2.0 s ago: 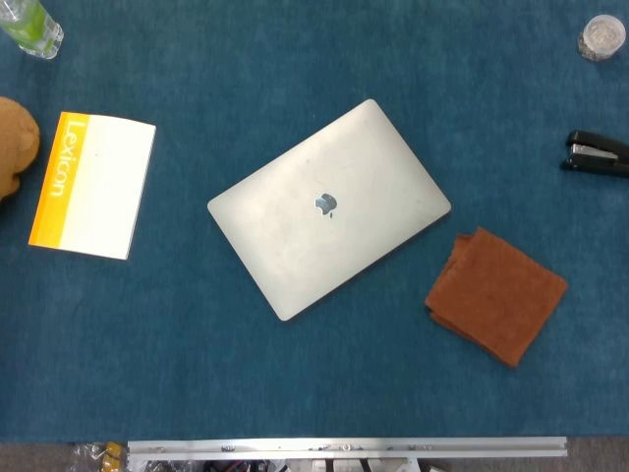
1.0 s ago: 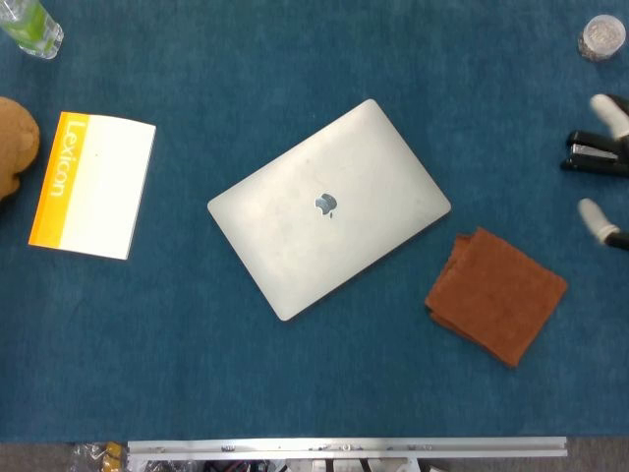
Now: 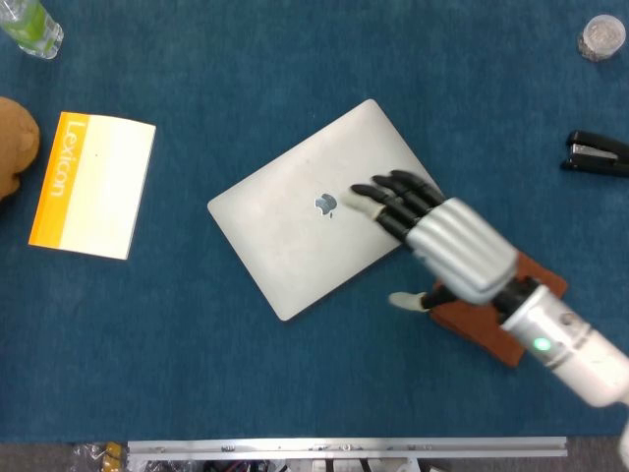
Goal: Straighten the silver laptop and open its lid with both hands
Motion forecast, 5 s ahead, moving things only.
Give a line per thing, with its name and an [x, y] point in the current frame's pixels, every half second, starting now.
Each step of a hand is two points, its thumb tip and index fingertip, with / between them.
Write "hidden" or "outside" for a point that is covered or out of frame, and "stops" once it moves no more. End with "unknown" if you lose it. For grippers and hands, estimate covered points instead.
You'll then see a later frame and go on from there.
silver laptop: [328, 208] [328, 208] [328, 208] [328, 208] [328, 208] [326, 205] [324, 189] [323, 174] [320, 168] stops
right robot hand: [392, 298]/[343, 197] [338, 317]/[272, 234] [331, 323]/[261, 253] [319, 316]/[252, 248] [310, 312]/[243, 247] [301, 306]/[236, 237] [291, 288]/[231, 215] [278, 267]/[223, 188] [279, 254]/[225, 173] [323, 246]/[271, 167] [345, 238]/[293, 158]

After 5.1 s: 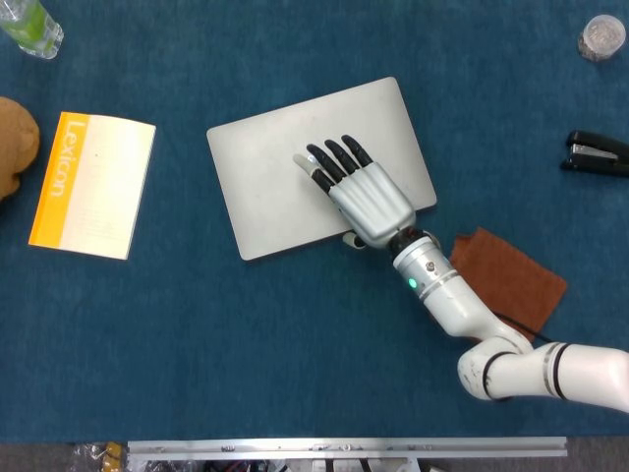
silver laptop: [320, 168] [316, 163] [311, 151] [307, 143] [304, 140] [299, 138] [297, 137] [297, 137] [293, 140] stops
left robot hand: outside outside outside outside [37, 283]/[61, 218] [96, 285]/[133, 228] [146, 282]/[191, 233] [182, 275]/[229, 233] [200, 258]/[243, 217] [201, 243]/[243, 205] [198, 245]/[239, 206]
right robot hand: [346, 237]/[295, 156] [335, 230]/[287, 156] [324, 212]/[280, 156] [313, 187]/[265, 135] [304, 166]/[251, 114] [296, 151]/[241, 99] [291, 145]/[236, 92] [290, 141]/[235, 88] [285, 142]/[229, 90] [281, 142]/[224, 90] [296, 108]/[240, 52]

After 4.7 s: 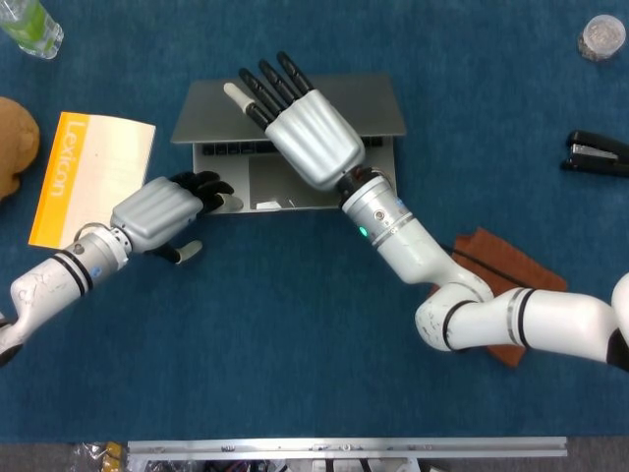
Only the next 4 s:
silver laptop: [291, 142] [292, 137] [291, 123] [290, 108] [289, 102] stops
left robot hand: [200, 245]/[241, 206] [197, 246]/[238, 206] [196, 246]/[237, 206] [196, 245]/[237, 206] [197, 245]/[237, 206] [182, 231]/[220, 188] [134, 197]/[165, 141] [27, 187]/[39, 118] outside
right robot hand: [284, 139]/[227, 87] [304, 87]/[249, 29] [316, 42]/[266, 2] [334, 10]/[290, 0] [352, 0]/[314, 0] [361, 11]/[330, 0] [374, 45]/[357, 0] [558, 104]/[564, 0] outside

